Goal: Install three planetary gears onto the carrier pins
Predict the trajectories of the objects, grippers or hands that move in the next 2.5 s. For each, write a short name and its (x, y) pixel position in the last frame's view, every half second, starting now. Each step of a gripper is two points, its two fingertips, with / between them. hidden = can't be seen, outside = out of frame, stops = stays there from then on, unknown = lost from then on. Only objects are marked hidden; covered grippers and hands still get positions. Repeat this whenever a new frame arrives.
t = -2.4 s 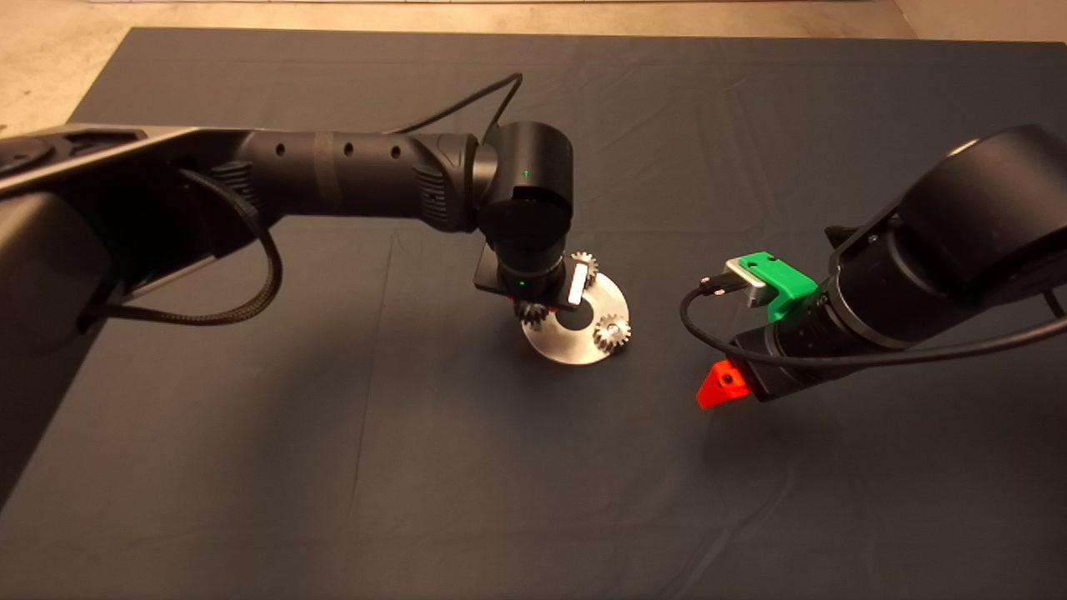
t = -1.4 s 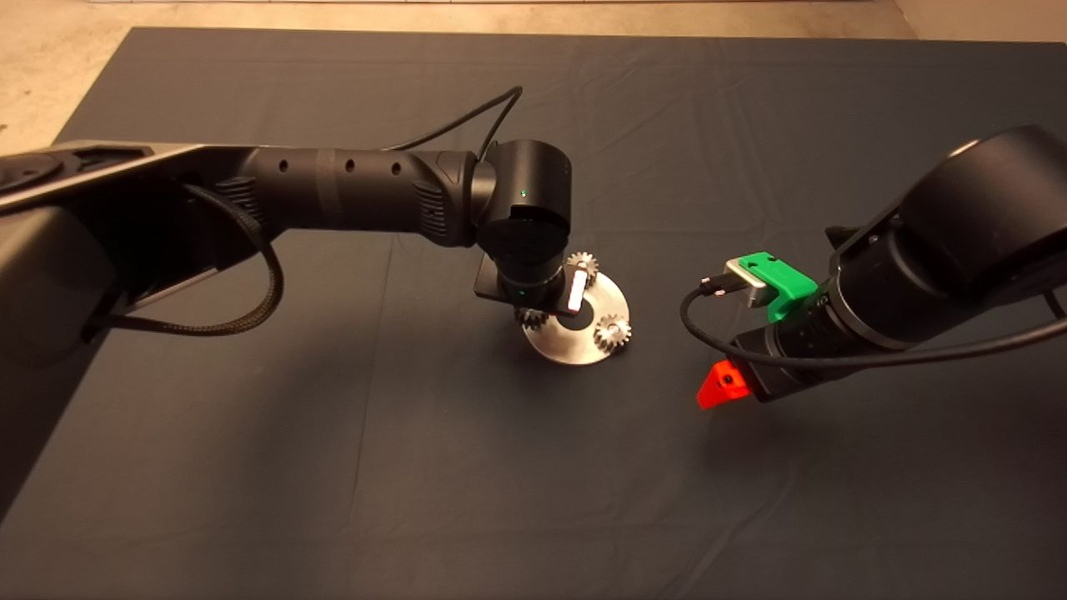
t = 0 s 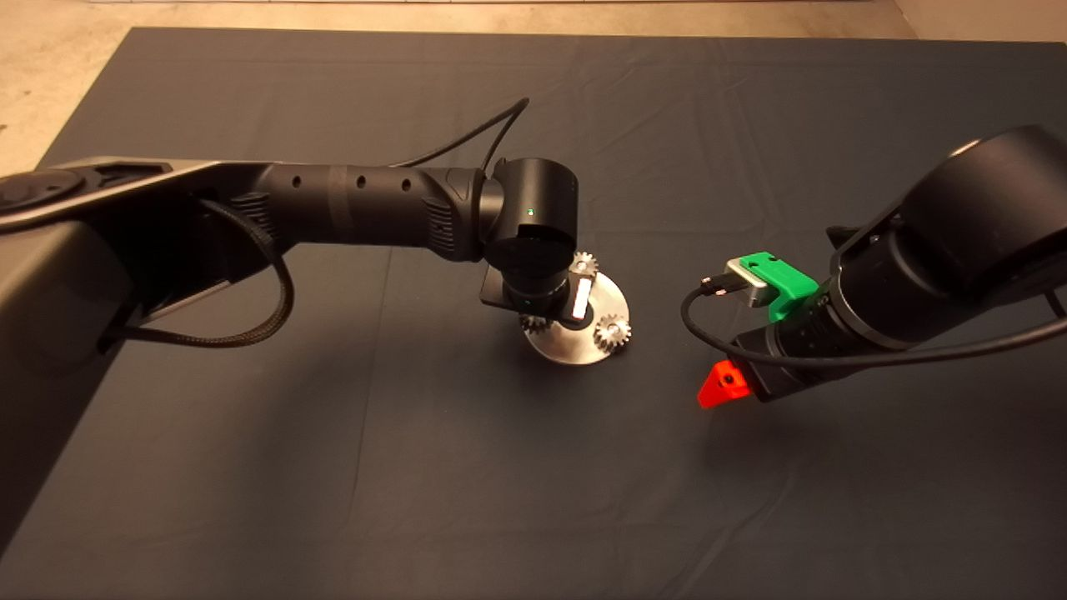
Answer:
robot's left gripper: (532, 311)/(553, 315) (531, 313)/(553, 317) (529, 312)/(556, 317) (522, 311)/(558, 317) (513, 257)/(557, 264) (476, 347)/(529, 346)
robot's right gripper: (710, 402)/(790, 378) (710, 404)/(790, 379) (710, 406)/(789, 382) (710, 406)/(789, 382) (710, 407)/(789, 382) (716, 451)/(803, 429)

